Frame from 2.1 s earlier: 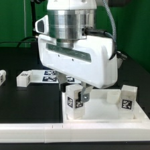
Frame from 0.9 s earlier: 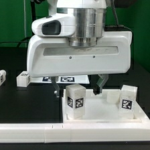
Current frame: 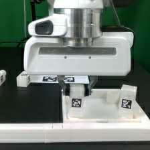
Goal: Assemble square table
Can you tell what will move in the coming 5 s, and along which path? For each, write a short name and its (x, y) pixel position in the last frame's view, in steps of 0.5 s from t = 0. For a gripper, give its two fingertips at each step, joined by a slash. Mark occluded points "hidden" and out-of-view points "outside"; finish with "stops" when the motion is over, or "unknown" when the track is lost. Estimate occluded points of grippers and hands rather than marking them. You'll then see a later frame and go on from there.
gripper: (70, 95)/(84, 95) (67, 95)/(78, 97) (67, 94)/(76, 98) (62, 93)/(88, 100) (61, 96)/(92, 98) (61, 98)/(90, 96) (69, 98)/(83, 97) (69, 97)/(82, 98) (71, 95)/(79, 100) (65, 94)/(87, 101) (57, 96)/(87, 99)

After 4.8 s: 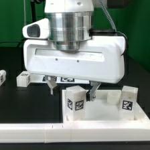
white table leg: (76, 103) (76, 103) (77, 103) (76, 103) (73, 103) (72, 102) stops
white table leg: (128, 103) (128, 103) (128, 103) (128, 103) (126, 103) (125, 103) stops
gripper: (59, 95)/(87, 100) (62, 97)/(94, 97) (65, 98)/(91, 95) (70, 97)/(83, 96) (67, 96)/(81, 97) (65, 94)/(78, 97) (73, 76)/(98, 81) (83, 72)/(109, 77) (86, 74)/(109, 80) (93, 73)/(109, 81) (96, 75)/(106, 84)

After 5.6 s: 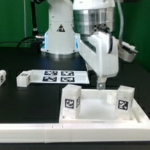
white square tabletop: (97, 109) (97, 109) (97, 109) (97, 108) (96, 107) (90, 104) (80, 100) (79, 99) (78, 94) (75, 92) (71, 91)
white table leg: (71, 102) (71, 102) (71, 102) (73, 102) (75, 102) (73, 100) (75, 96) (88, 94) (100, 87) (102, 82) (100, 78)
white table leg: (125, 103) (125, 103) (125, 103) (125, 102) (126, 100) (120, 96) (111, 87) (109, 81) (102, 74) (86, 71) (75, 70)
gripper: (92, 77)/(101, 87) (87, 83)/(91, 93) (85, 89)/(89, 101) (82, 93)/(83, 95) (79, 92)/(79, 93) (71, 89)/(72, 90) (59, 87)/(60, 87) (51, 91)/(53, 92) (49, 92)/(52, 92) (48, 97)/(50, 96) (50, 98)/(52, 97)

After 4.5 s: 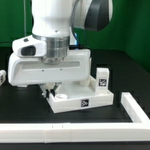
white square tabletop: (75, 92) (71, 91) (72, 93) (67, 94) (64, 97) (82, 100) (100, 104) (98, 109) stops
white table leg: (102, 82) (100, 78) (101, 77) (94, 77) (90, 77) hidden hidden hidden (114, 86) stops
white table leg: (86, 71) (75, 70) hidden hidden (51, 75) (61, 80) (72, 84) stops
gripper: (48, 97)/(50, 96) (50, 98)/(52, 97) (59, 103)/(61, 102) (68, 106)/(69, 105) (72, 109)/(72, 108) (95, 117)/(94, 116) (113, 119)/(112, 117) (109, 113)/(107, 107) (74, 94)/(72, 81) (55, 78)/(58, 68) (42, 75)/(58, 68)

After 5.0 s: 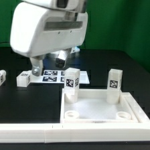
gripper: (42, 75)/(58, 68) (28, 75)/(52, 71) (20, 76)/(46, 73) (16, 75)/(41, 71) (11, 75)/(34, 73) (12, 75)/(36, 74) (2, 76)/(25, 76) (6, 76)/(29, 76) (12, 78)/(33, 78) (8, 80)/(29, 81) (17, 81)/(26, 81)

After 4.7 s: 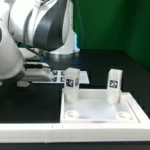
white table leg: (24, 79) (26, 77) (24, 73) (22, 69) (18, 71) (23, 66) (43, 68) (65, 77) (86, 83) (110, 87) (123, 90)
gripper: (11, 81)/(29, 81) (19, 80)/(28, 80) (19, 70)/(29, 70) (14, 73)/(25, 72) (8, 71)/(20, 70) (19, 50)/(33, 50) (22, 52)/(37, 53) (65, 64)/(80, 64) (81, 64)/(96, 64) (98, 71)/(112, 71) (115, 72)/(129, 73)

